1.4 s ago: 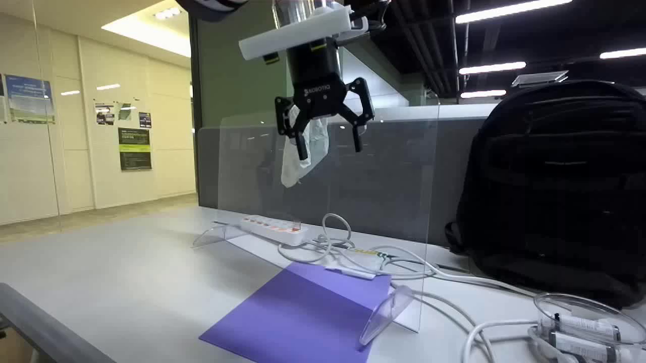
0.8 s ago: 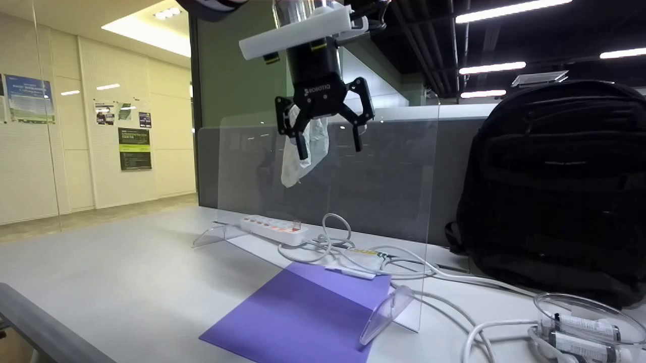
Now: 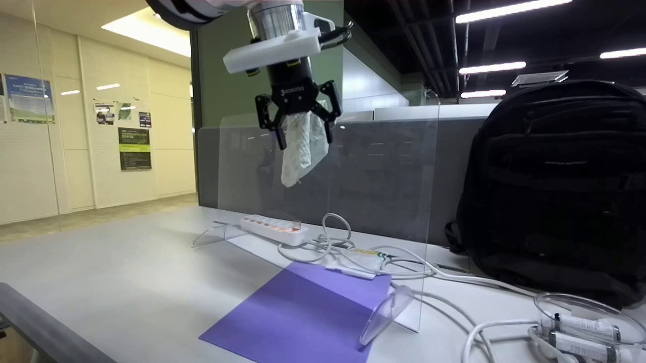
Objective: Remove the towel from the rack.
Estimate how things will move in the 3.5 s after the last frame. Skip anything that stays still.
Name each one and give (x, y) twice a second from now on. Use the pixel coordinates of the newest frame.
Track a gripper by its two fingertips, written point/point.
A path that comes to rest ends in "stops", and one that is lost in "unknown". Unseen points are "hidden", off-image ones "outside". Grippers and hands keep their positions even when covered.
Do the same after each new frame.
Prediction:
pale patterned towel: (306, 143) (306, 144) (306, 145) (303, 149) (294, 159) (253, 229) (221, 284) (210, 307)
robot gripper: (284, 148)/(330, 142) (289, 150)/(320, 146) (295, 152)/(310, 149) (289, 162)/(293, 160) (260, 188)/(264, 187) (232, 217)/(237, 216) (210, 236)/(224, 236) (201, 240)/(230, 239)

